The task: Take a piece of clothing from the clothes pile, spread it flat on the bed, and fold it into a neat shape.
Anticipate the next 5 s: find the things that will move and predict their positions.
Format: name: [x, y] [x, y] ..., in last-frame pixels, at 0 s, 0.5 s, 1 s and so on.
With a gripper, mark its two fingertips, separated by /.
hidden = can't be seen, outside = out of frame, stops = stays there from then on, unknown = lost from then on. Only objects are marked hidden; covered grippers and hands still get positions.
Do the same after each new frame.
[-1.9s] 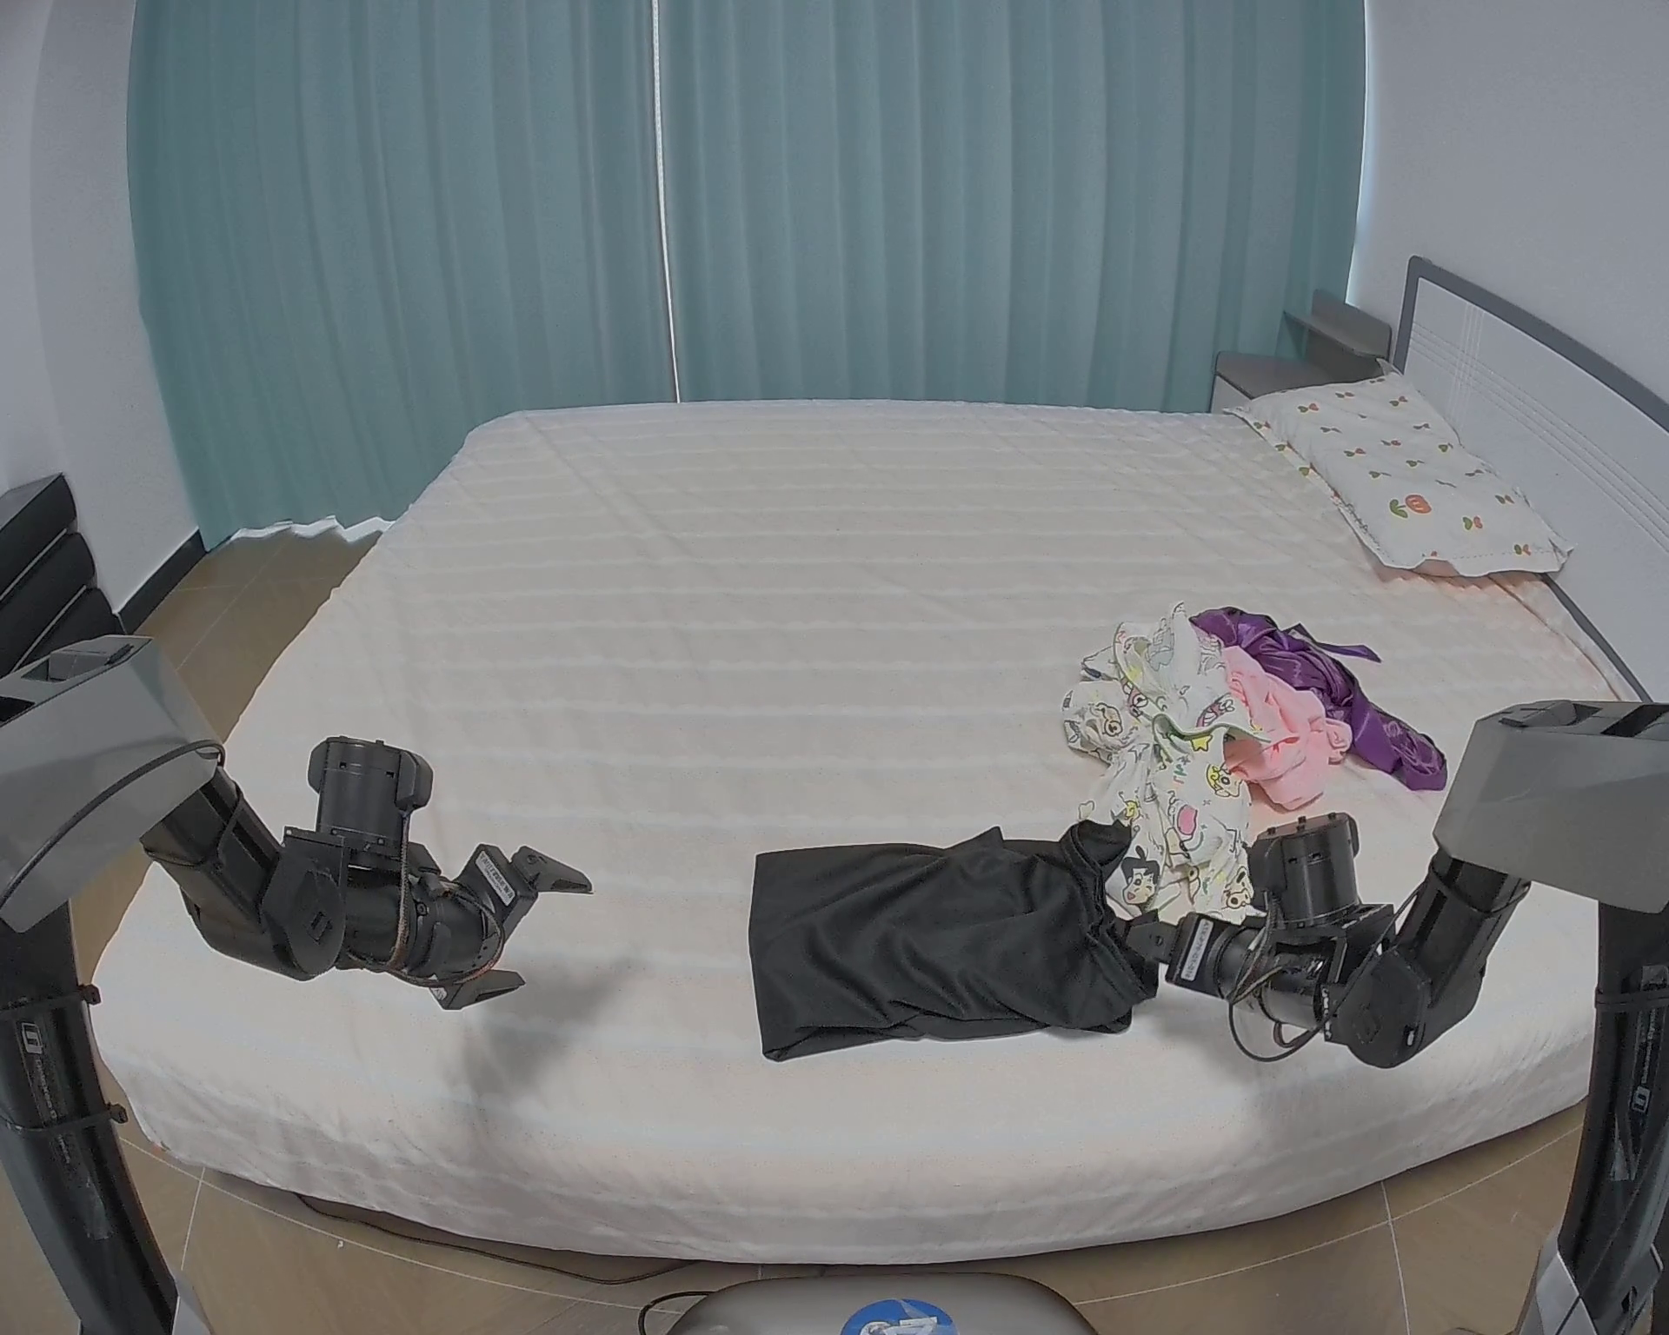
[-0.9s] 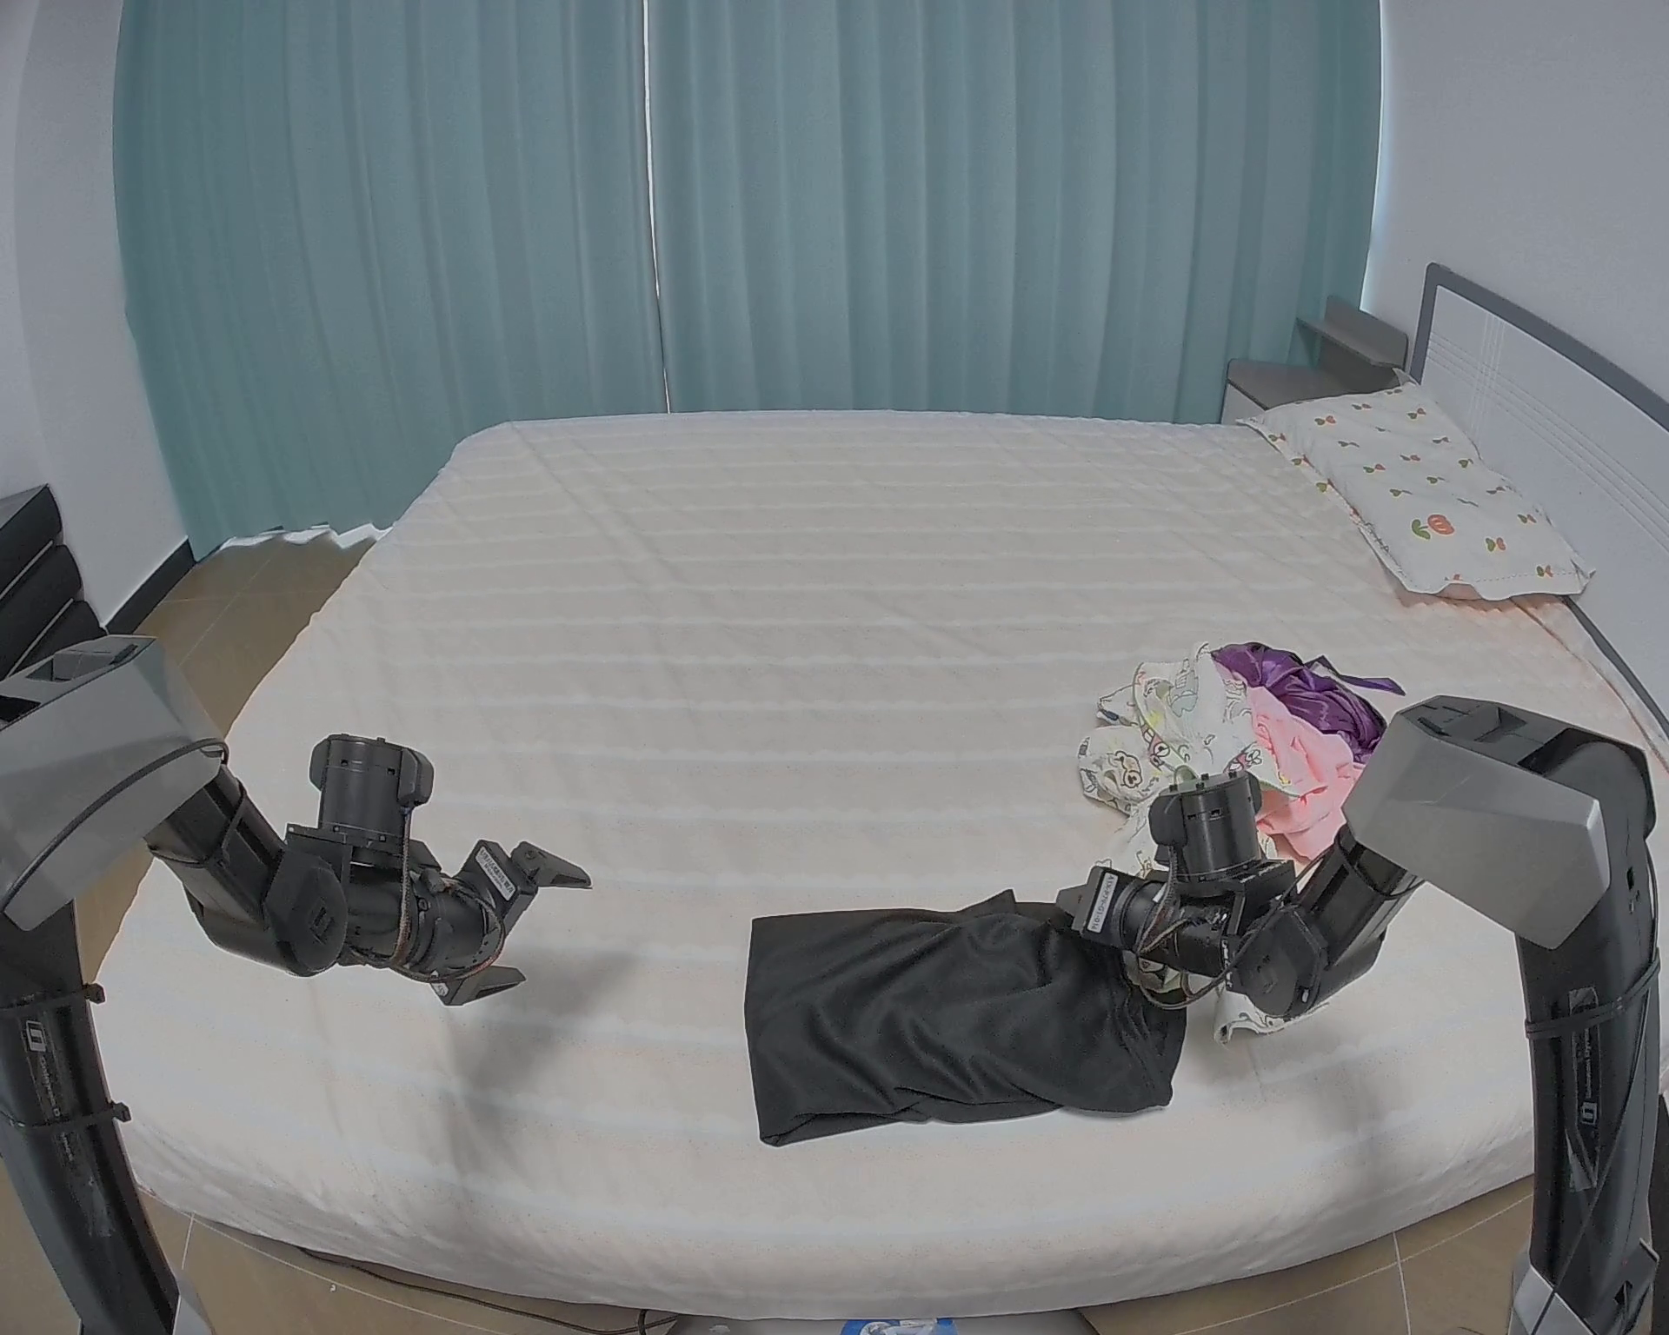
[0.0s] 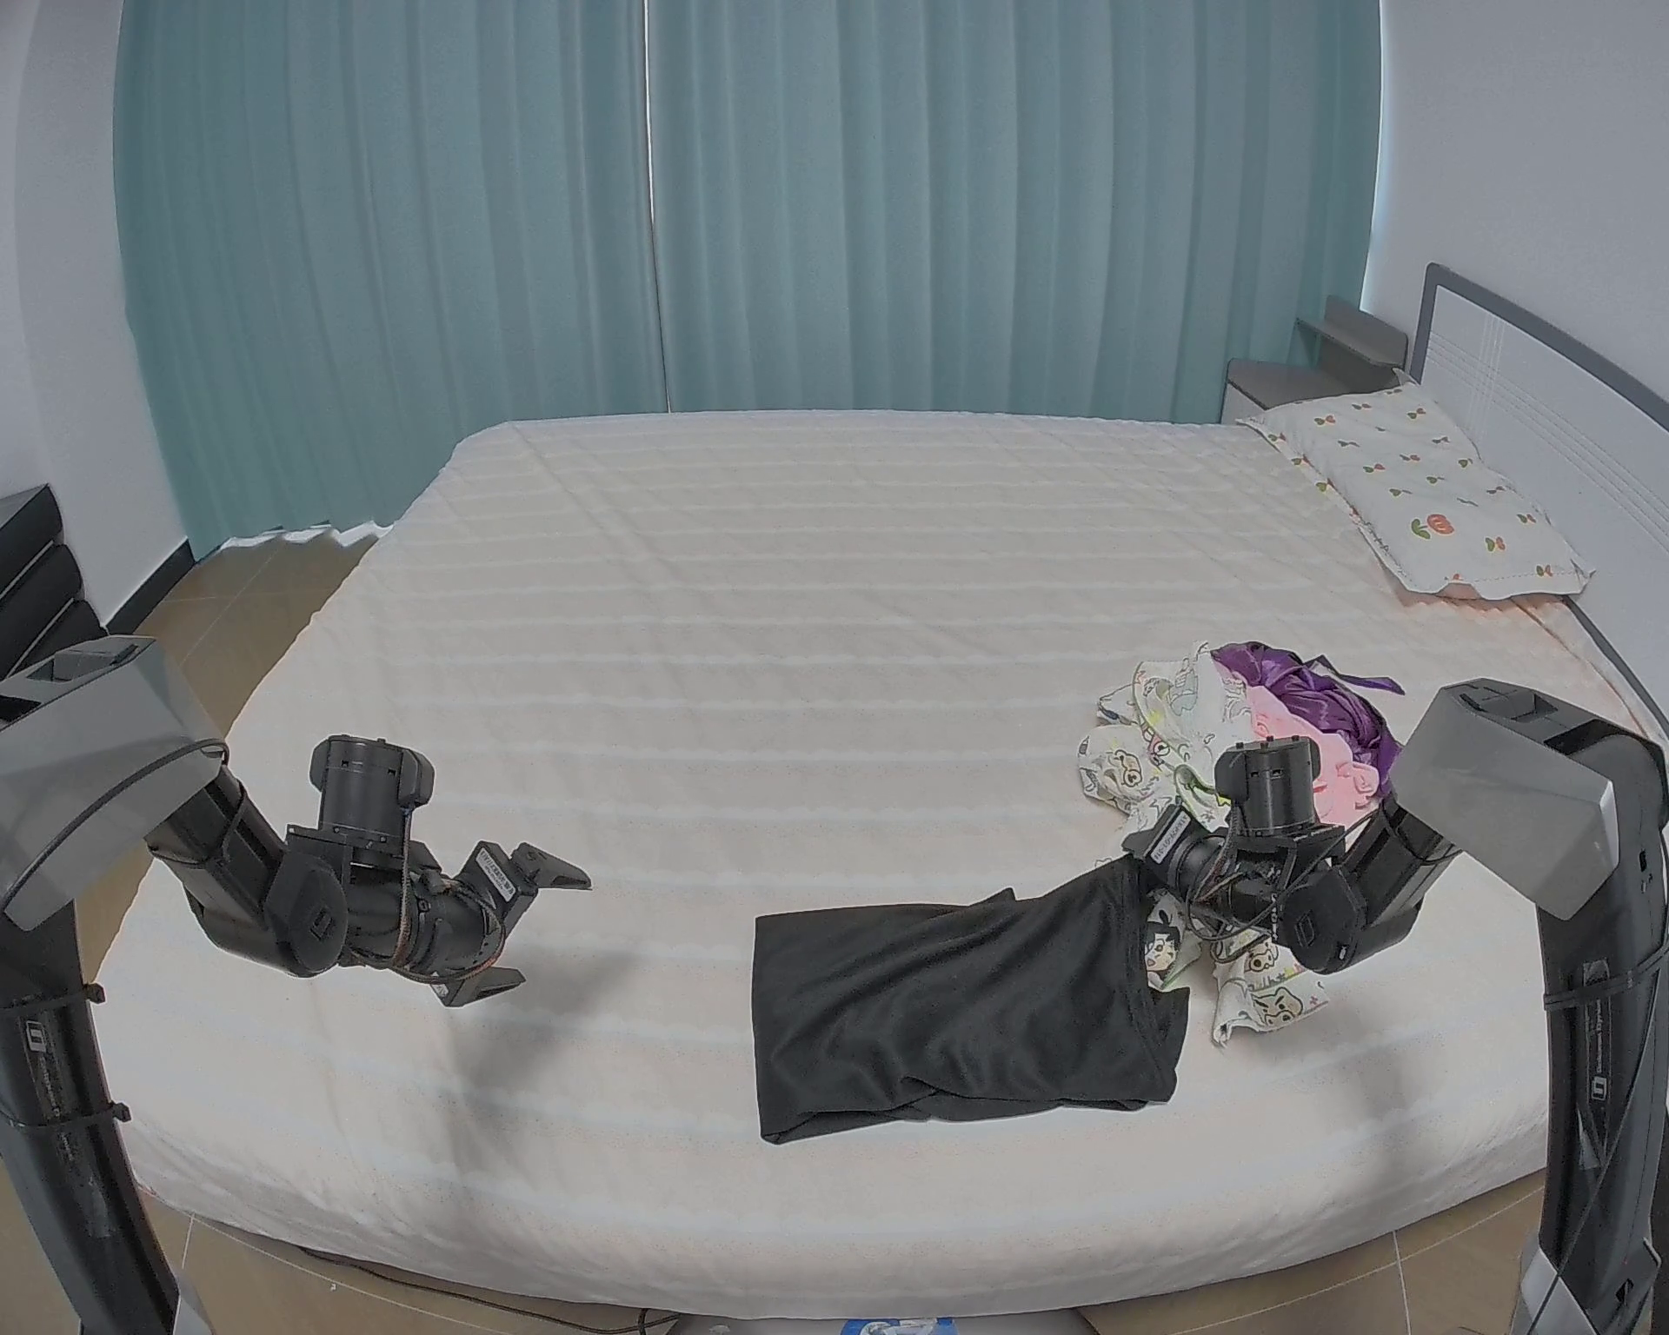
robot's left gripper: [524, 974]/[588, 881] [524, 973]/[588, 881] [525, 974]/[589, 882] [525, 974]/[589, 882] [525, 974]/[589, 882] [525, 974]/[589, 882] [541, 979]/[609, 890] [638, 982]/[744, 942] [731, 1002]/[843, 980] [773, 1017]/[869, 1002] [800, 1021]/[811, 1019]
robot's right gripper: [1129, 829]/[1174, 872] [1128, 859]/[1201, 922] [1103, 1001]/[1190, 1036] [1134, 1051]/[1145, 1053] [1189, 1064]/[1194, 1064] [1197, 1061]/[1218, 1064] [1164, 965]/[1250, 1002] [1180, 942]/[1251, 996] [1182, 962]/[1247, 1018] stops

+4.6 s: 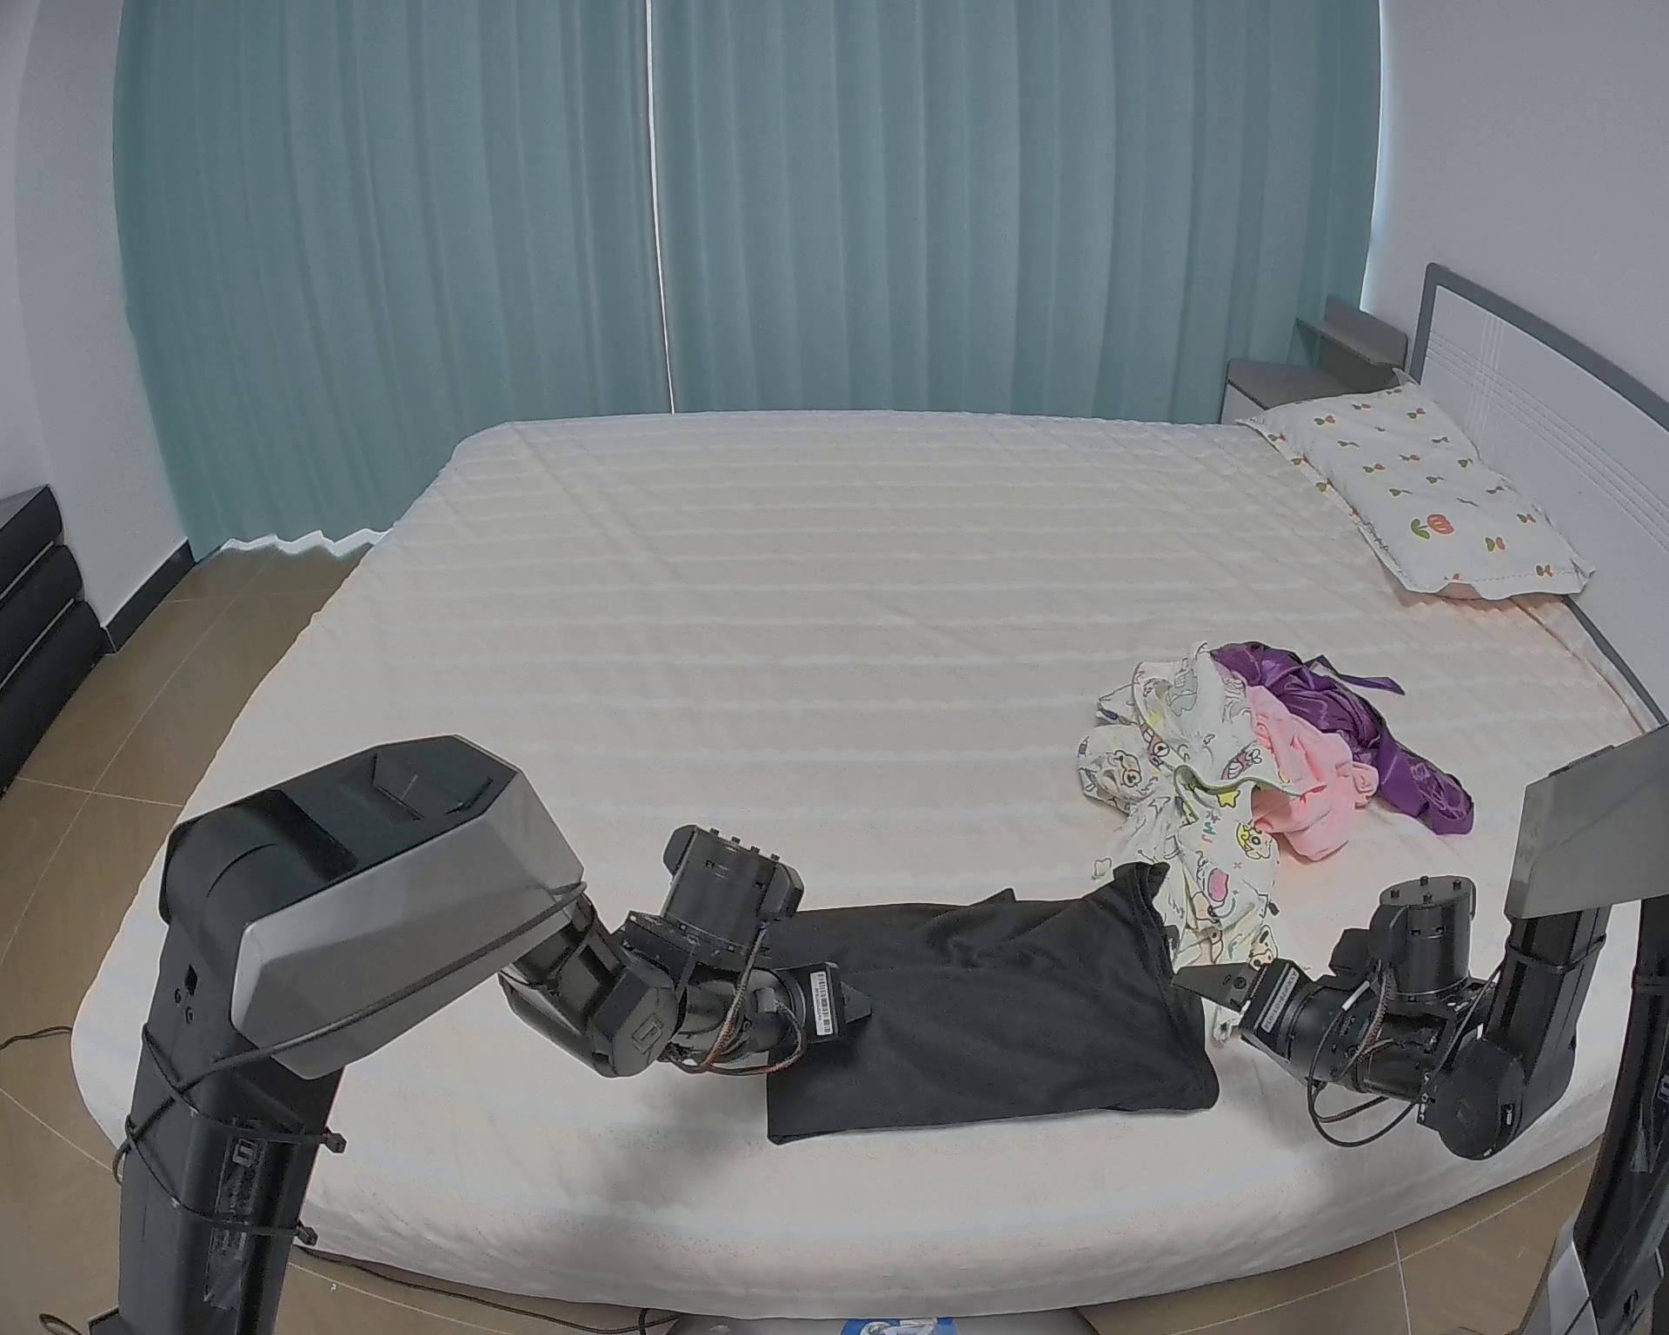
black shirt: [981, 1012] [969, 1016] [957, 1020] [921, 1032] [897, 1046] [893, 1040] [887, 1037] [881, 1035] [881, 1035] [891, 1037] [897, 1038]
robot's left gripper: [795, 1017]/[851, 1008] [796, 1022]/[807, 1020] [769, 1029]/[780, 1027] [725, 1030]/[735, 1027] [703, 1037]/[713, 1034] [700, 1040]/[711, 1037] [690, 1024]/[700, 1022] [610, 1012]/[710, 961] [551, 987]/[626, 907] stops
robot's right gripper: [1182, 971]/[1248, 1027] [1181, 975]/[1245, 1031] [1180, 976]/[1245, 1032] [1179, 977]/[1244, 1032] [1178, 975]/[1242, 1032] [1176, 976]/[1240, 1032] [1175, 976]/[1239, 1032] [1105, 981]/[1177, 1029] [1038, 1047]/[1126, 1068] [1111, 1086]/[1116, 1087] [1071, 1036]/[1164, 1047]

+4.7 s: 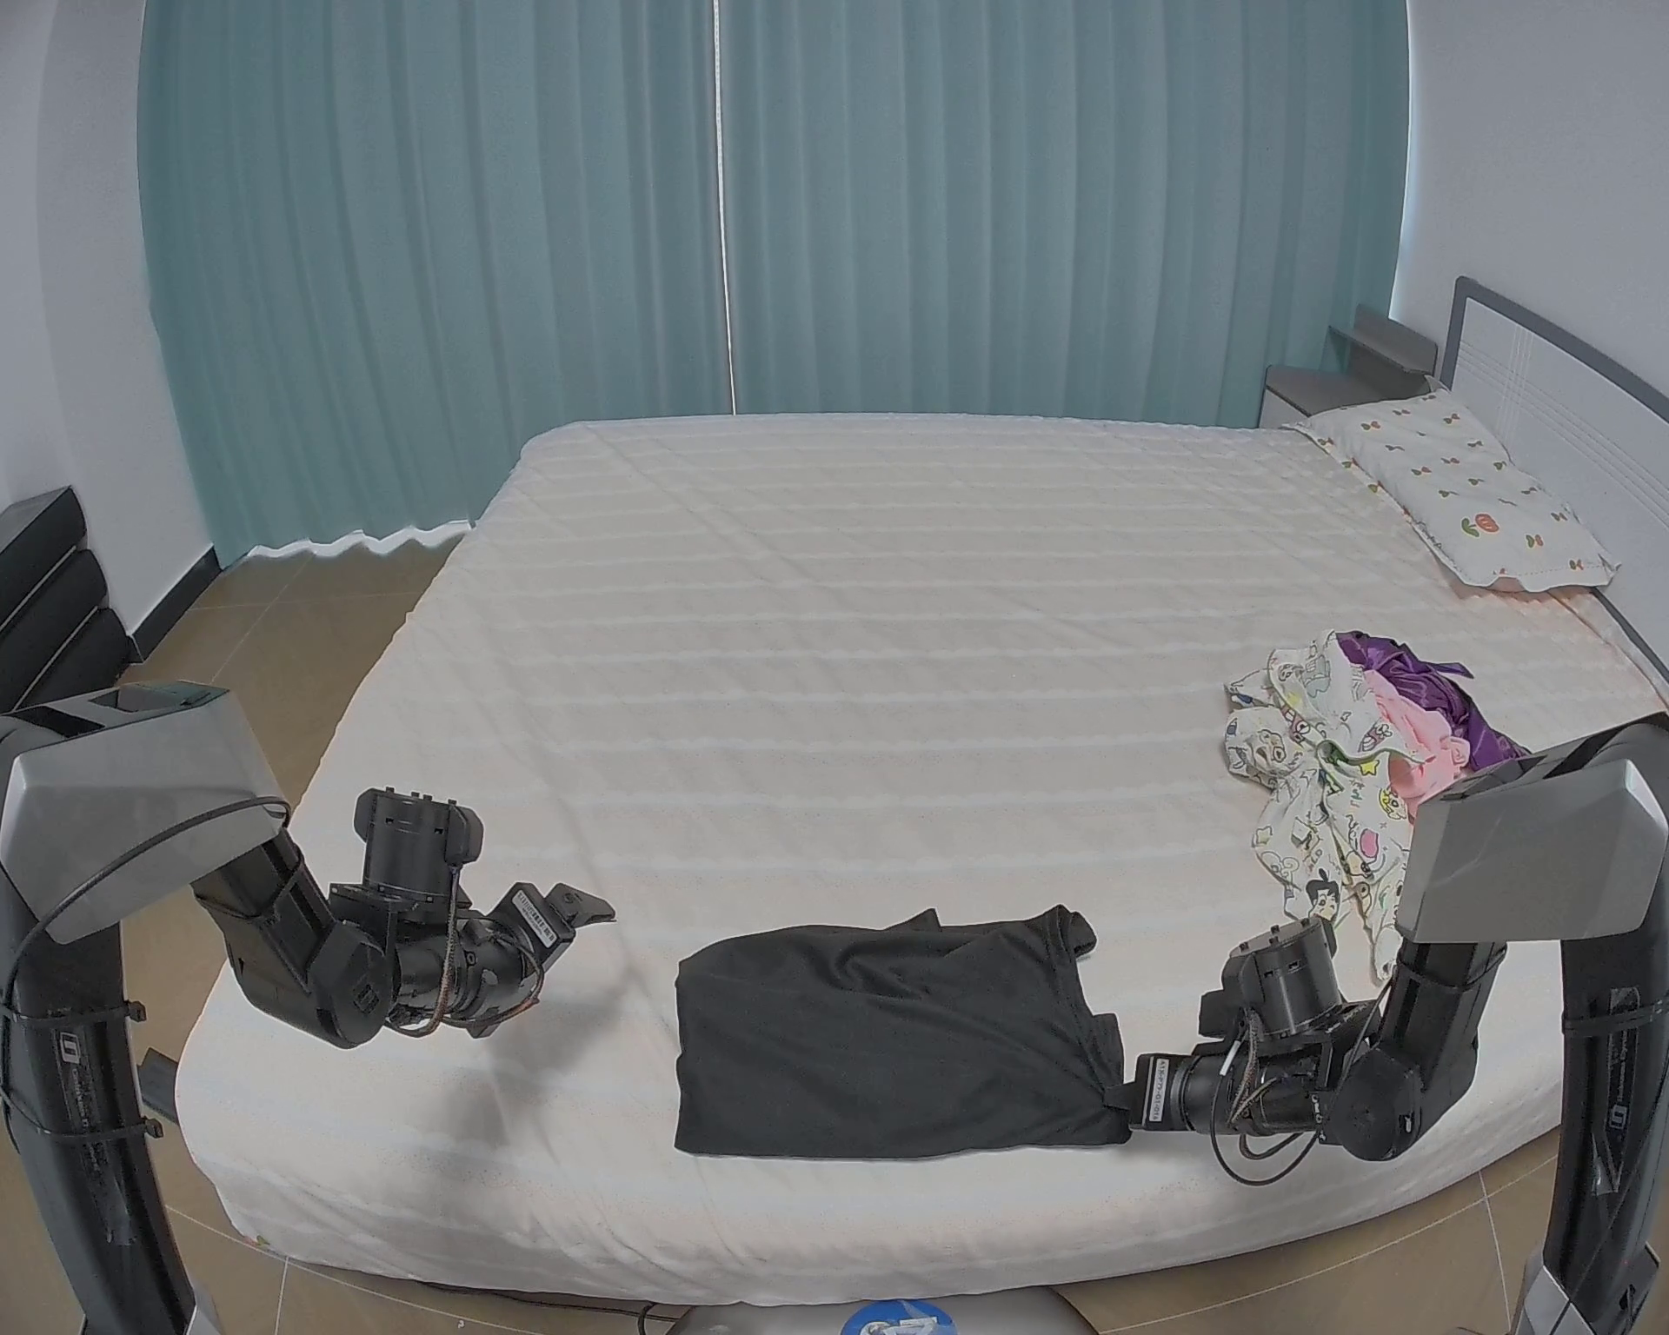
robot's left gripper: [538, 994]/[612, 913] [541, 995]/[615, 914] [539, 996]/[613, 916] [539, 998]/[613, 918] [544, 999]/[620, 919] [546, 997]/[623, 917] [492, 915]/[571, 826] [277, 819]/[359, 733] [92, 889]/[171, 852] [10, 979]/[94, 972] outside/[53, 979]
robot's right gripper: [1106, 1087]/[1131, 1088] [1062, 956]/[1153, 976] [1011, 900]/[1082, 925] [1059, 881]/[1065, 885] [1071, 872]/[1077, 876] [1077, 835]/[1153, 891] [1220, 742]/[1296, 812] [1446, 758]/[1513, 805] [1561, 1000]/[1621, 986] [1583, 1093]/[1650, 1048] [1598, 1097]/outside

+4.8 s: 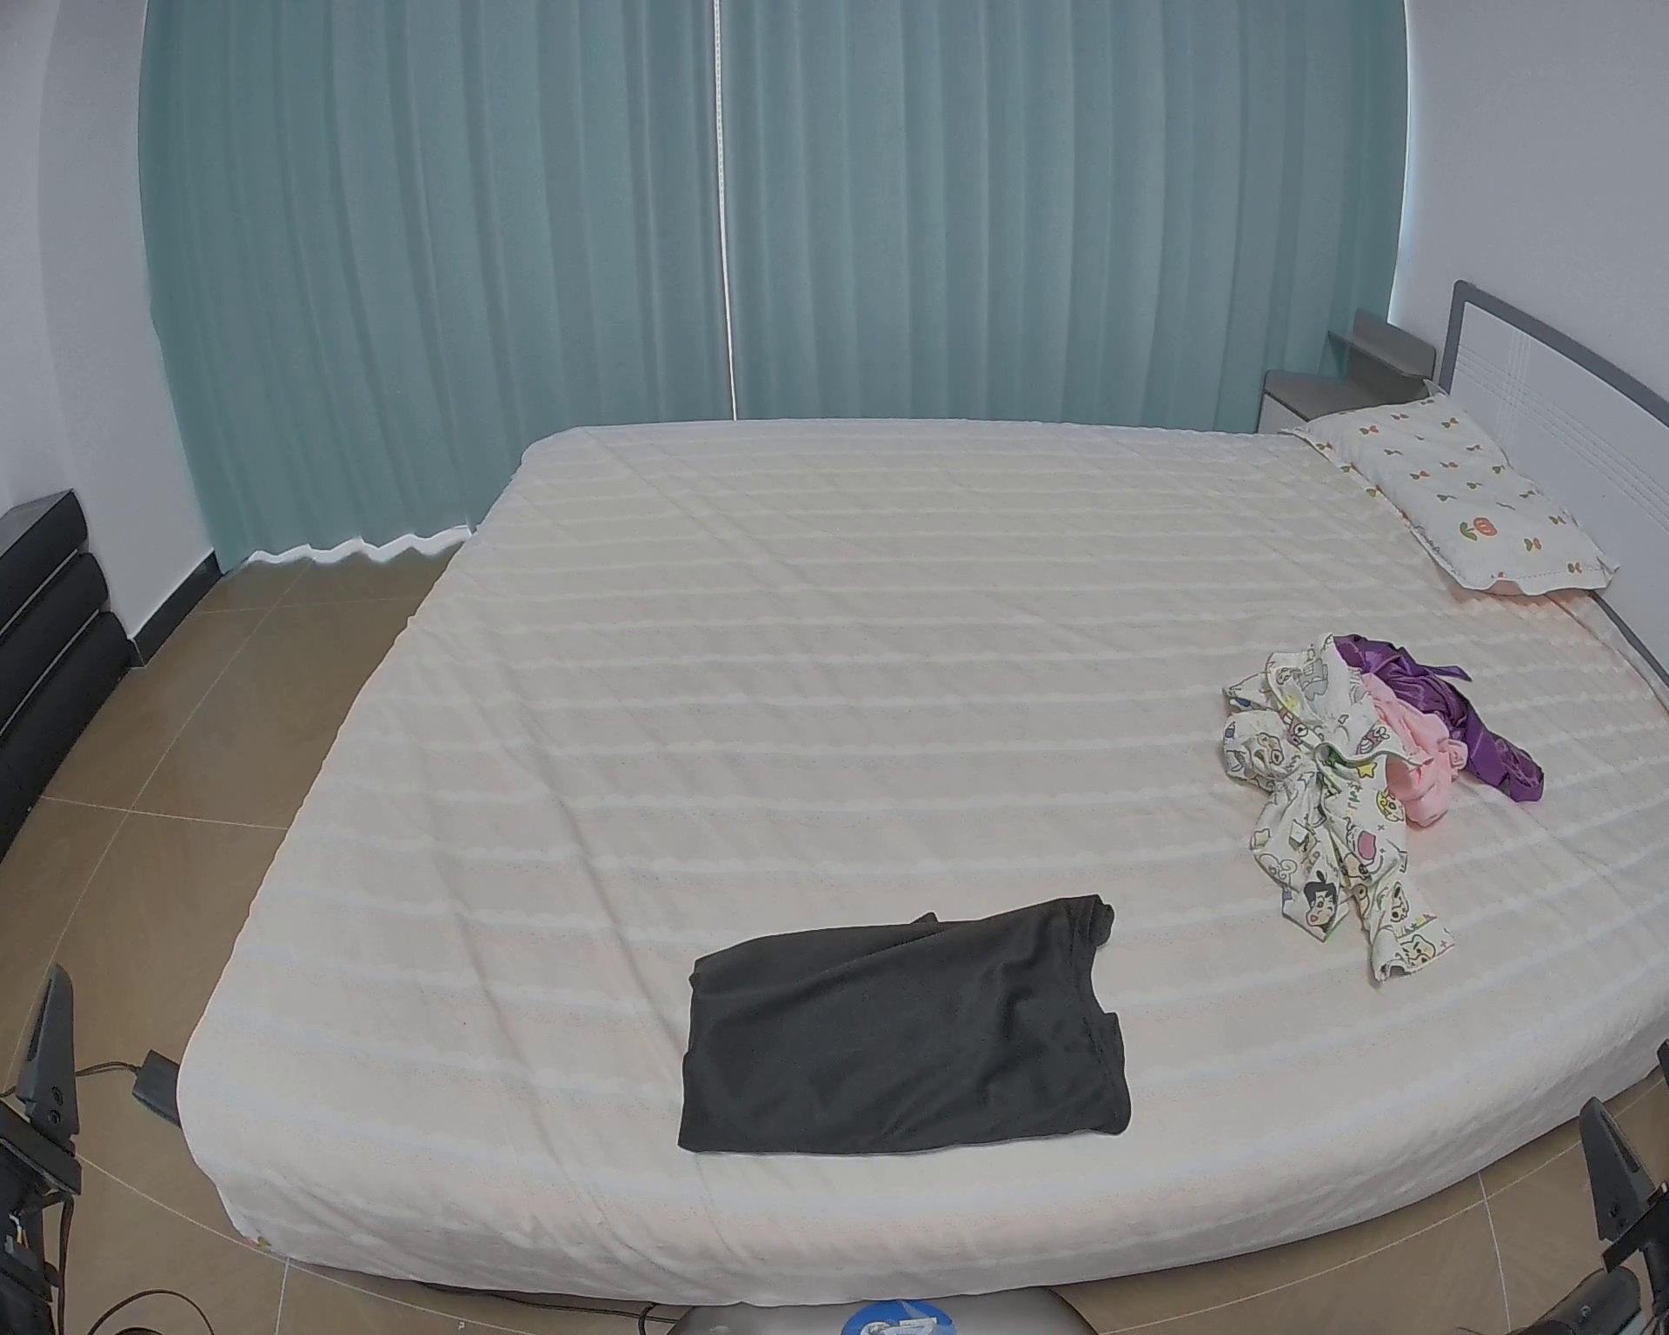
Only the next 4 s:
robot's left gripper: outside/[58, 972] outside/[57, 1019] outside/[100, 1098] [45, 1087]/[169, 1151] [82, 1113]/[205, 1182] stops
robot's right gripper: [1597, 1097]/[1667, 1043] [1572, 1127]/[1656, 1065] [1554, 1152]/[1644, 1084] [1562, 1132]/[1655, 1060] stops

